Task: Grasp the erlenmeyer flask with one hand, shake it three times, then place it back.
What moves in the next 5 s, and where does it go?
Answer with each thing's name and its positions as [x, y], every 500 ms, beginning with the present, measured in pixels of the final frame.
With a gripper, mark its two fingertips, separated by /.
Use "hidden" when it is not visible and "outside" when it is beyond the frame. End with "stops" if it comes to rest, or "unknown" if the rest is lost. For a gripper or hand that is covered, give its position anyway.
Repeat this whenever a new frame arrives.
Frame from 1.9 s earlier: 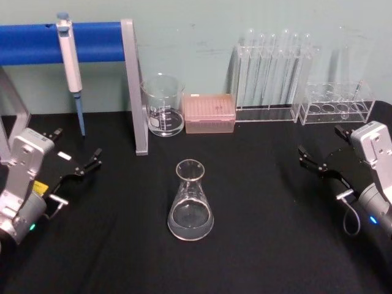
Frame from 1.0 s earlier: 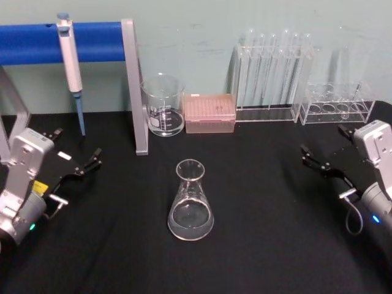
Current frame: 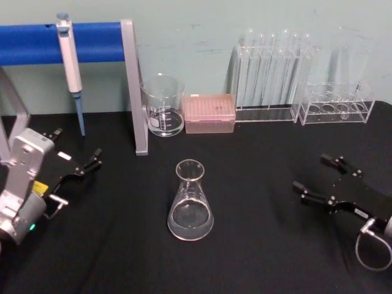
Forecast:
robot's right gripper: [297, 186]/[323, 160] [262, 199]/[283, 167] [240, 205]/[257, 170] [221, 204]/[235, 169] [206, 201]/[219, 166] [195, 199]/[207, 164] [185, 200]/[197, 165] [179, 192]/[191, 159] stops

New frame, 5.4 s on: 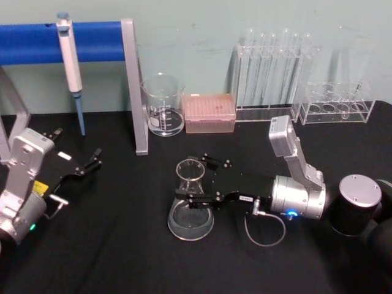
glass erlenmeyer flask: [190, 203] [191, 201] [192, 199] [196, 175] [212, 137] [223, 125] [220, 128] [212, 131] [204, 134] [203, 138] [203, 141]
robot's right gripper: [179, 192]/[191, 161] [181, 184]/[188, 168] [182, 184]/[188, 168] [187, 159]/[195, 144] [209, 108]/[221, 95] [220, 101]/[234, 90] [209, 108]/[222, 97] [155, 139]/[165, 123] [184, 116]/[197, 104] [260, 93]/[276, 84] [280, 96]/[297, 89]

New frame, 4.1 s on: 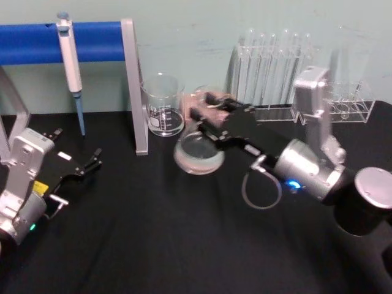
glass erlenmeyer flask: [202, 135] [203, 138] [203, 142] [205, 145] [209, 142] [241, 135] [276, 132] [275, 137] [238, 149] [200, 161] [191, 174]
robot's right gripper: [198, 110]/[211, 99] [275, 92]/[291, 84] [268, 98]/[285, 90] [182, 127]/[195, 115] [174, 131]/[187, 118] [238, 110]/[255, 101] [298, 106]/[318, 100] [260, 112]/[277, 104] [193, 131]/[207, 120] [183, 140]/[196, 128] [178, 153]/[190, 139]

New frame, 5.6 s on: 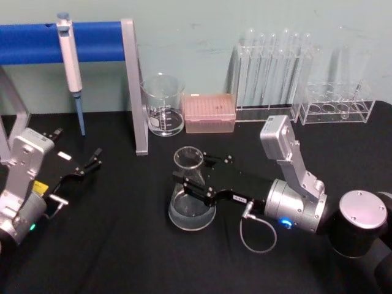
glass erlenmeyer flask: [191, 192] [189, 198] [187, 202] [186, 205] stops
robot's right gripper: [179, 174]/[189, 159] [177, 180]/[187, 165] [176, 184]/[185, 169] [174, 187]/[183, 173] [175, 189]/[184, 174] [175, 189]/[184, 175] [174, 194]/[185, 177] [170, 200]/[189, 169] [170, 199]/[190, 168] [171, 199]/[191, 168] [192, 203]/[211, 174]

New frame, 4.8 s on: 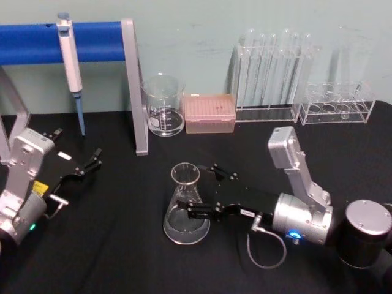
robot's right gripper: [181, 201]/[201, 171] [214, 200]/[235, 173] [237, 155]/[264, 133] [240, 141]/[272, 125] [234, 155]/[265, 141] [235, 159]/[266, 146] stops

